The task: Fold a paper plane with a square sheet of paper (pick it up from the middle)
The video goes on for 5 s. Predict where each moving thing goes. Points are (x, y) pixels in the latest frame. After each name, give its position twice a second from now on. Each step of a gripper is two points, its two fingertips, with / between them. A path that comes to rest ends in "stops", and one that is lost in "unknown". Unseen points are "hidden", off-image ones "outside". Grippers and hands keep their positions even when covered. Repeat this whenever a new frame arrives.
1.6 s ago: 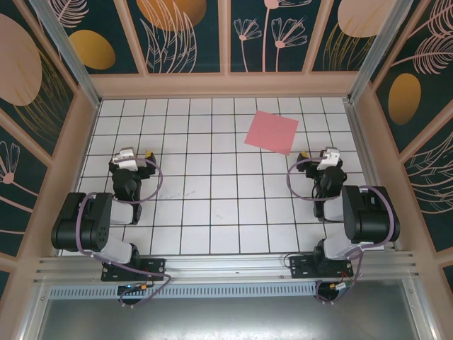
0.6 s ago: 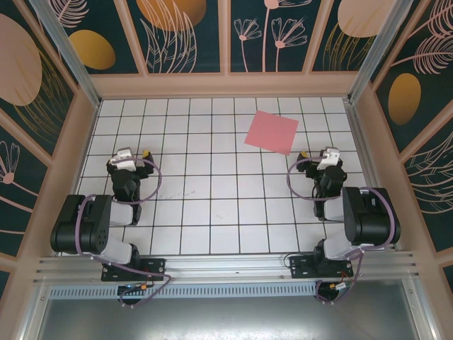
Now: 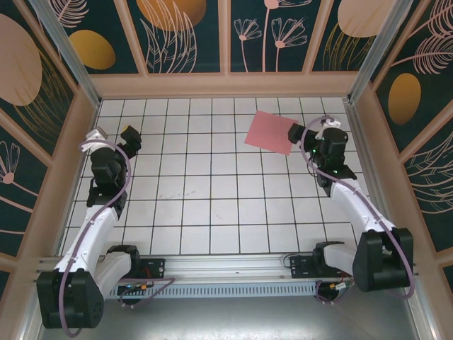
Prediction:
pink square paper sheet: (272, 132) (272, 132) (271, 134) (262, 148) (254, 183) (254, 183) (254, 183) (255, 183) (248, 179) (231, 175) (226, 174)
robot's left gripper: (106, 142)/(127, 128) (133, 152)/(151, 140) (136, 153)/(156, 143) (143, 156)/(161, 147) (160, 162)/(175, 151) (175, 167)/(189, 155) (177, 169)/(192, 157) (178, 168)/(192, 156) (182, 170)/(194, 157) (192, 169)/(200, 158) (206, 173)/(210, 166)
robot's right gripper: (296, 126)/(317, 134) (259, 130)/(273, 139) (253, 124)/(265, 131) (240, 145)/(254, 150) (233, 179)/(250, 183) (243, 176)/(267, 178) (242, 182)/(265, 182) (246, 182)/(266, 183) (250, 179)/(260, 181) (230, 169)/(234, 171) (228, 170)/(231, 173)

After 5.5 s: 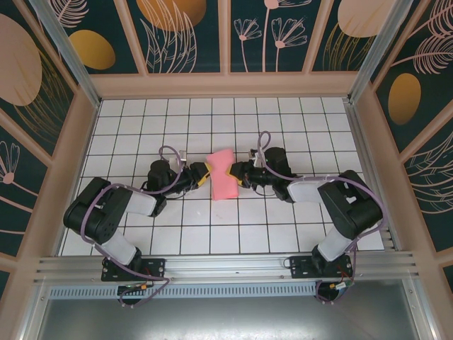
pink square paper sheet: (224, 175) (222, 176) (226, 182) (232, 188) (234, 191) (236, 189) (239, 188) (238, 190) stops
robot's left gripper: (209, 174)/(212, 168) (211, 171)/(212, 168) (212, 169)/(212, 169) (223, 177)/(224, 177) (224, 180)/(225, 180) (230, 174)/(230, 174) (241, 171)/(242, 171) (231, 179)/(231, 179) (226, 183)/(228, 182) (214, 170)/(221, 166) (211, 171)/(218, 168)
robot's right gripper: (227, 171)/(229, 175) (226, 173)/(228, 176) (229, 176)/(237, 185) (240, 176)/(253, 183) (241, 183)/(251, 188) (245, 177)/(256, 184) (257, 176)/(266, 186) (245, 181)/(255, 186) (243, 187)/(250, 190) stops

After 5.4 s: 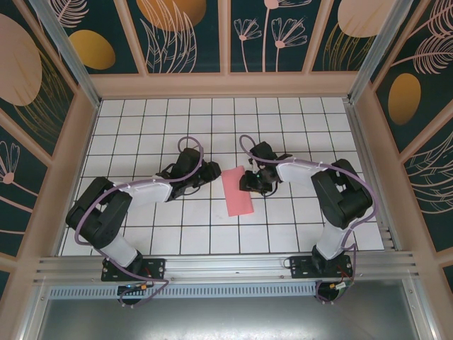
robot's left gripper: (212, 173)/(218, 170) (216, 177)/(221, 175) (223, 180)/(225, 179) (229, 181)/(229, 181) (228, 184)/(228, 184) stops
robot's right gripper: (243, 190)/(251, 191) (243, 190)/(251, 192) (242, 191)/(251, 192) (242, 191)/(251, 192) (242, 191)/(251, 192) (242, 179)/(253, 181) (239, 176)/(239, 176) (239, 185)/(239, 185) (254, 185)/(254, 185) (245, 178)/(245, 178) (242, 177)/(242, 177)

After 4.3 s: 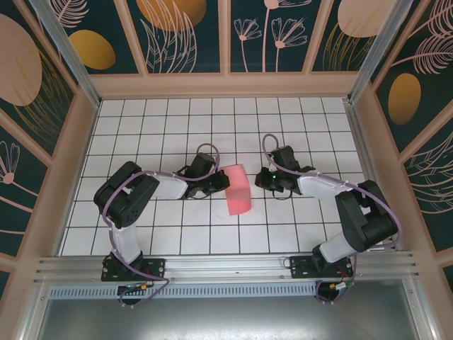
robot's right gripper: (257, 182)/(257, 182) (239, 178)/(239, 178) (259, 168)/(259, 168) (239, 174)/(240, 174) (255, 159)/(256, 159) (240, 167)/(240, 167) (253, 162)/(253, 162) (243, 178)/(243, 178) (240, 192)/(240, 193) (242, 196)/(242, 196) (238, 197)/(238, 197)

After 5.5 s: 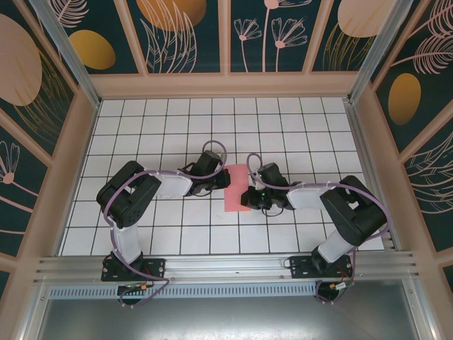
pink square paper sheet: (236, 188) (236, 188) (236, 187) (232, 184) (229, 182) (230, 181) (235, 183) (242, 185) stops
robot's left gripper: (227, 181)/(227, 181) (227, 180)/(227, 180) (227, 180)/(227, 180) (227, 178)/(227, 178) (221, 170)/(221, 171) (209, 166)/(216, 165) (213, 175)/(221, 172) (236, 183)/(240, 182) (251, 186)/(252, 186) (247, 192)/(248, 192) (246, 194)/(246, 194)
robot's right gripper: (241, 203)/(241, 203) (240, 193)/(240, 193) (244, 199)/(244, 199) (253, 201)/(253, 201) (247, 171)/(248, 171) (235, 163)/(235, 163) (253, 169)/(253, 169) (260, 169)/(260, 169) (257, 184)/(257, 184) (252, 185)/(252, 185) (249, 189)/(249, 189)

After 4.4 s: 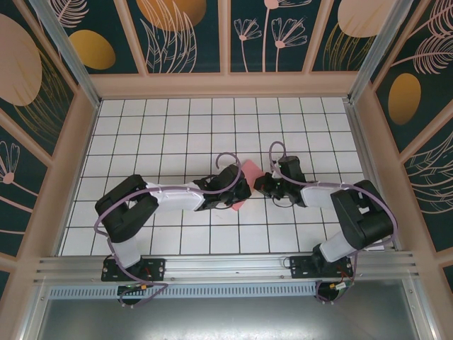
pink square paper sheet: (242, 185) (241, 186) (238, 187) (236, 187) (236, 188) (236, 188) (236, 189) (236, 189) (233, 184) (230, 180) (229, 182)
robot's left gripper: (248, 192)/(248, 192) (246, 194)/(247, 194) (240, 195)/(240, 194) (235, 197)/(236, 196) (235, 198)/(235, 198) (234, 200)/(234, 199) (233, 200)/(234, 200) (233, 200)/(234, 199) (237, 188)/(237, 188) (233, 182)/(234, 182) (226, 188)/(226, 188)
robot's right gripper: (254, 185)/(254, 185) (249, 188)/(249, 188) (245, 192)/(245, 192) (239, 191)/(240, 191) (240, 191)/(240, 191) (240, 192)/(240, 192) (265, 180)/(265, 180) (248, 188)/(248, 188) (245, 182)/(245, 182) (242, 176)/(243, 176) (243, 174)/(243, 174)

